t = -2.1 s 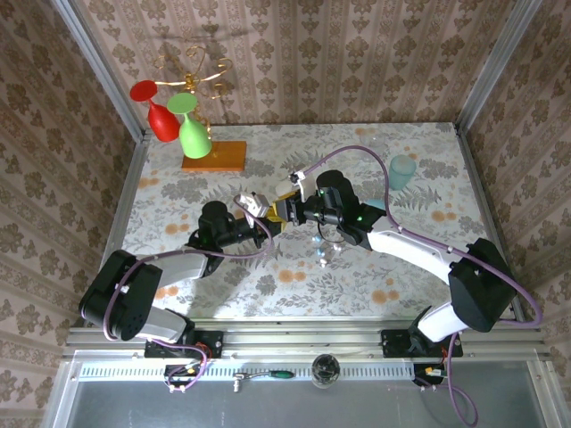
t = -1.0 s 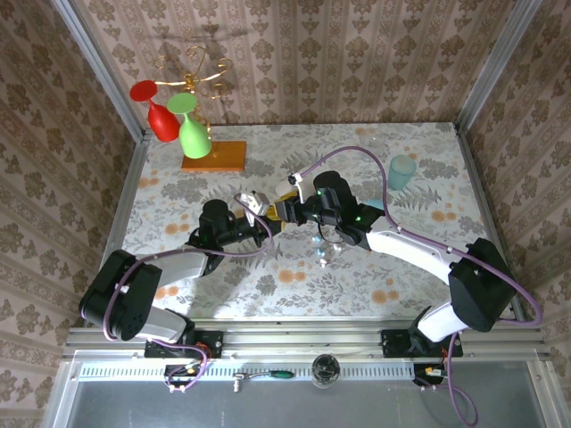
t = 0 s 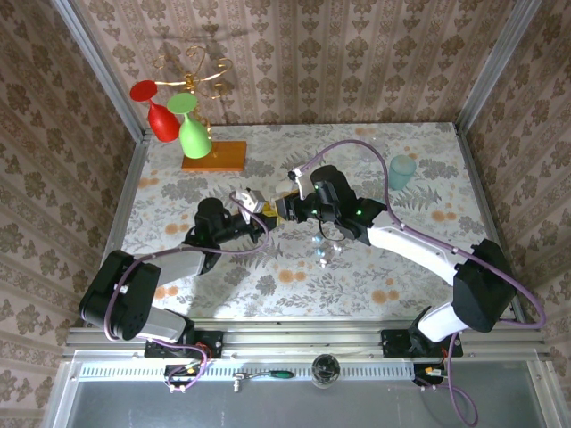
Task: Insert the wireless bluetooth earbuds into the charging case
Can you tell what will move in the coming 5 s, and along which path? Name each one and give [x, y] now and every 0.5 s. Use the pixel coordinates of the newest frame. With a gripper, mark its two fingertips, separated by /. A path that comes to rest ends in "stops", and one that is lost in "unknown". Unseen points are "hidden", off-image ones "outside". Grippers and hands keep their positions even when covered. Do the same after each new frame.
robot's left gripper: [279, 208]/[282, 212] [280, 216]/[282, 221] [280, 222]/[283, 226] [281, 221]/[283, 226] [280, 222]/[282, 226] [278, 217]/[280, 221] [277, 215]/[279, 219] [276, 211]/[278, 215] [274, 210]/[277, 214] [272, 211]/[275, 215] [276, 217]/[278, 222]
robot's right gripper: [276, 203]/[284, 199] [275, 202]/[283, 199] [276, 211]/[284, 208] [274, 215]/[283, 212] [275, 214]/[280, 212] [271, 209]/[276, 208] [271, 203]/[275, 203] [268, 206]/[273, 205] [269, 206]/[278, 205] [271, 203]/[277, 202] [267, 207]/[275, 205]

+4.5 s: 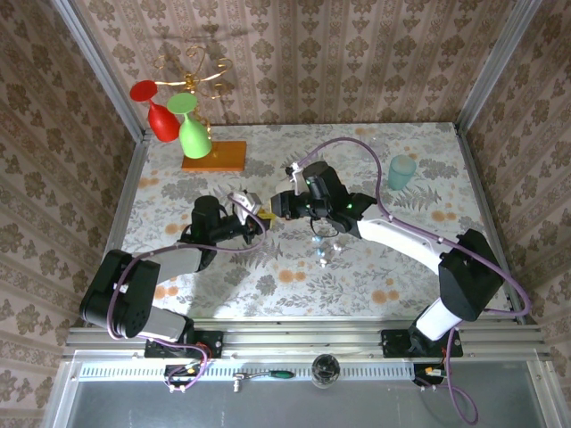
robot's left gripper: [272, 211]/[275, 215] [276, 218]/[278, 222] [276, 220]/[278, 224] [276, 221]/[278, 226] [275, 220]/[277, 224] [275, 222]/[277, 226] [275, 222]/[277, 226] [273, 217]/[276, 221] [272, 213]/[275, 217] [271, 206]/[274, 209] [269, 204]/[272, 207]
robot's right gripper: [271, 203]/[277, 202] [267, 207]/[275, 205] [266, 213]/[273, 210] [268, 214]/[273, 213] [268, 213]/[274, 211] [264, 216]/[271, 213] [265, 217]/[269, 215] [266, 210]/[270, 209] [268, 205]/[271, 204] [270, 198]/[273, 199] [279, 195]/[283, 197]

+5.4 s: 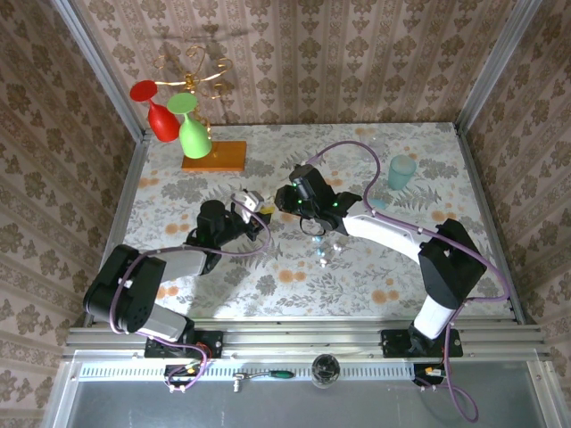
small white charging case: [270, 201] [267, 193] [269, 200] [269, 202] [269, 204] [269, 206] [269, 207] [263, 198] [255, 192] stops
robot's left gripper: [269, 204]/[273, 208] [266, 200]/[270, 204] [268, 202]/[272, 206] [269, 203]/[272, 207] [269, 205]/[272, 209] [268, 208]/[272, 212] [270, 209]/[273, 213] [266, 207]/[269, 211] [251, 197]/[254, 200] stops
robot's right gripper: [279, 197]/[284, 199] [280, 194]/[290, 197] [269, 196]/[278, 198] [267, 197]/[274, 199] [267, 200]/[274, 201] [267, 204]/[273, 205] [270, 204]/[274, 204] [287, 198]/[291, 198] [297, 241]/[302, 241] stops

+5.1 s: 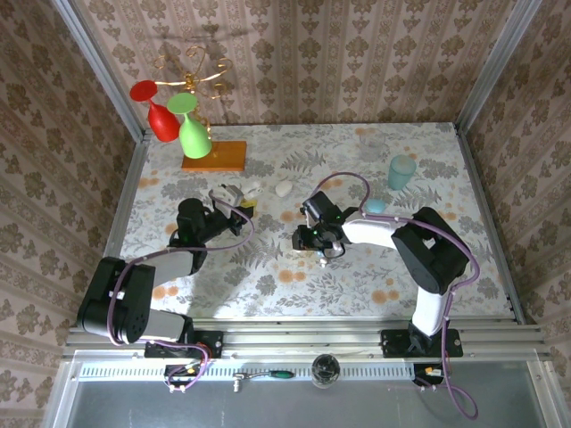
small white charging case: [252, 191] [253, 192] [269, 205] [280, 217] [281, 218] [280, 216] [279, 214] [282, 216] [283, 218] hidden hidden
robot's left gripper: [251, 198]/[255, 201] [253, 199]/[256, 202] [267, 211]/[270, 215] [278, 222]/[279, 226] [279, 221]/[281, 225] [280, 218]/[281, 222] [277, 213]/[278, 217] [280, 221]/[282, 226] [280, 224]/[282, 229] [263, 212]/[266, 215] [230, 213]/[234, 212]
robot's right gripper: [295, 245]/[302, 245] [296, 245]/[301, 245] [303, 213]/[306, 211] [286, 203]/[289, 199] [277, 207]/[280, 203] [275, 211]/[278, 207] [274, 206]/[286, 192] [278, 187]/[293, 180] [282, 210]/[295, 203] [287, 227]/[303, 212] [284, 231]/[300, 213]

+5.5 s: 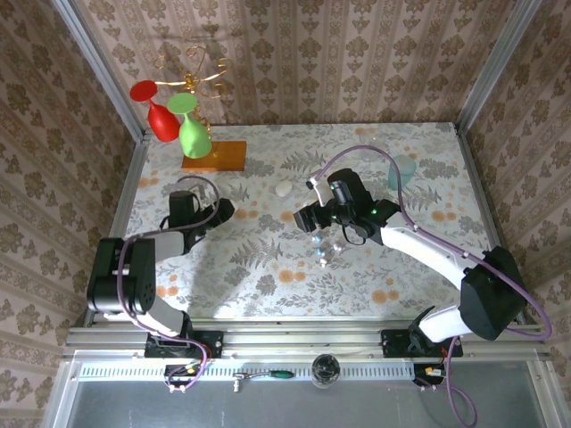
oval white charging case: [284, 188] [284, 188] [284, 188] hidden hidden hidden [304, 209] [308, 212] [308, 207] [301, 182] [300, 180]
robot's left gripper: [214, 215]/[231, 206] [227, 199]/[253, 204] [259, 184]/[280, 199] [275, 182]/[290, 197] [278, 193]/[285, 201] [278, 200]/[282, 207] [299, 210]/[300, 220] [302, 213]/[302, 223] [298, 208]/[301, 228] [295, 184]/[304, 207] [299, 174]/[306, 192]
robot's right gripper: [297, 214]/[319, 201] [348, 200]/[374, 202] [346, 210]/[370, 214] [344, 210]/[369, 214] [343, 210]/[367, 214] [337, 204]/[359, 208] [311, 211]/[325, 217] [309, 210]/[315, 213] [308, 204]/[311, 207] [307, 179]/[307, 183] [307, 178]/[306, 183]

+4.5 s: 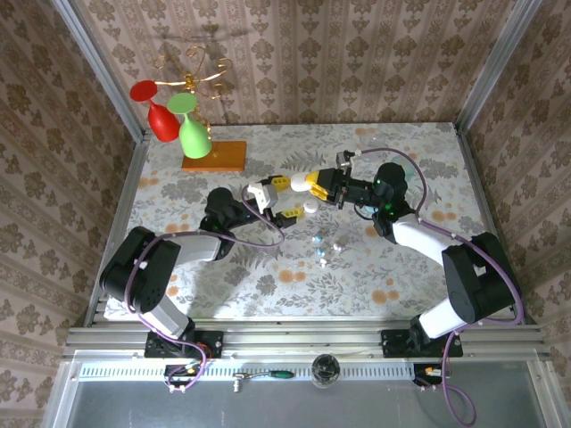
oval white charging case: [301, 182] [300, 180] [302, 183] [302, 190] [302, 199] [301, 207] [301, 210] [301, 209] [301, 209] [291, 203] [274, 193]
robot's left gripper: [295, 184]/[303, 208] [299, 174]/[306, 192] [302, 179]/[306, 191] [302, 189]/[304, 200] [303, 205]/[304, 215] [303, 207]/[304, 217] [304, 212]/[304, 222] [303, 213]/[303, 224] [303, 213]/[303, 223] [291, 207]/[292, 217] [273, 195]/[276, 205]
robot's right gripper: [307, 179]/[307, 183] [307, 178]/[306, 183] [306, 179]/[305, 185] [311, 175]/[317, 187] [299, 214]/[320, 195] [304, 213]/[327, 192] [308, 200]/[332, 184] [308, 197]/[332, 181] [306, 206]/[327, 186] [333, 199]/[356, 195] [333, 230]/[356, 228]

